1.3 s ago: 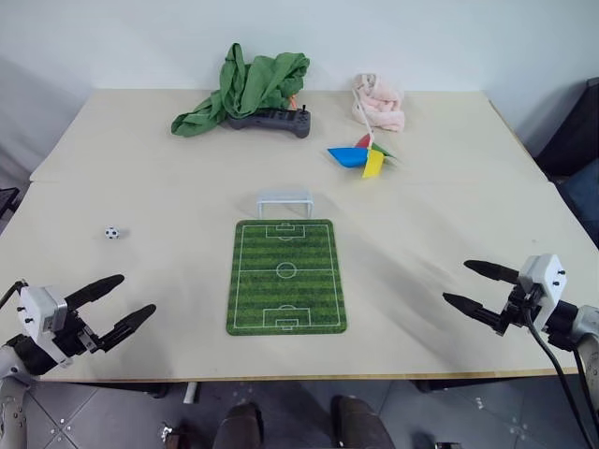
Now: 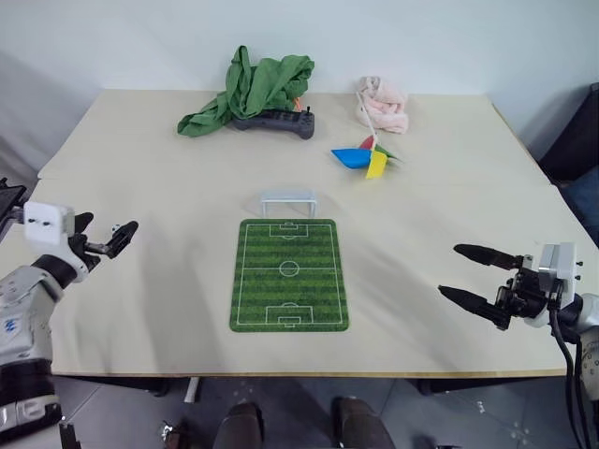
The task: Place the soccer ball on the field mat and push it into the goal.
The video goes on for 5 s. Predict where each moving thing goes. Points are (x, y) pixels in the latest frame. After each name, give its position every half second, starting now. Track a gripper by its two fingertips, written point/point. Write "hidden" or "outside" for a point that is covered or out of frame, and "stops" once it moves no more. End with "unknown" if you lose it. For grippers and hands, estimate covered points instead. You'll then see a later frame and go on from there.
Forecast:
small black and white soccer ball: (116, 231) (116, 231) hidden hidden (243, 291) (255, 296) (275, 305) (288, 311) (288, 311) (289, 309) (291, 306)
left gripper: (92, 215)/(137, 223) (112, 221)/(153, 224) (123, 224)/(138, 227) (156, 212)/(170, 216) (233, 260)/(241, 272) (275, 286)/(279, 302) (294, 297)/(297, 314) (307, 304)/(310, 321) (308, 302)/(311, 323) (308, 297)/(311, 330) (306, 288)/(311, 334)
right gripper: (454, 247)/(438, 287) (467, 250)/(450, 291) (479, 247)/(461, 287) (482, 238)/(467, 281) (467, 263)/(454, 309) (461, 277)/(448, 323) (461, 283)/(445, 328) (463, 287)/(445, 330) (467, 286)/(448, 327) (468, 284)/(449, 324) (469, 281)/(449, 319)

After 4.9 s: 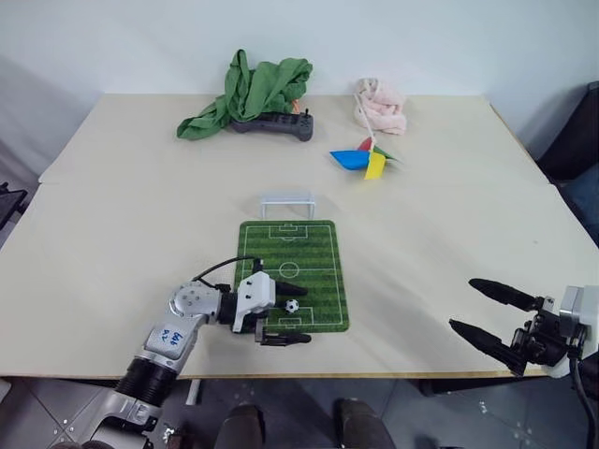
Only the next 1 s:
left gripper: (307, 291)/(311, 339) (294, 280)/(298, 311) (303, 320)/(304, 332)

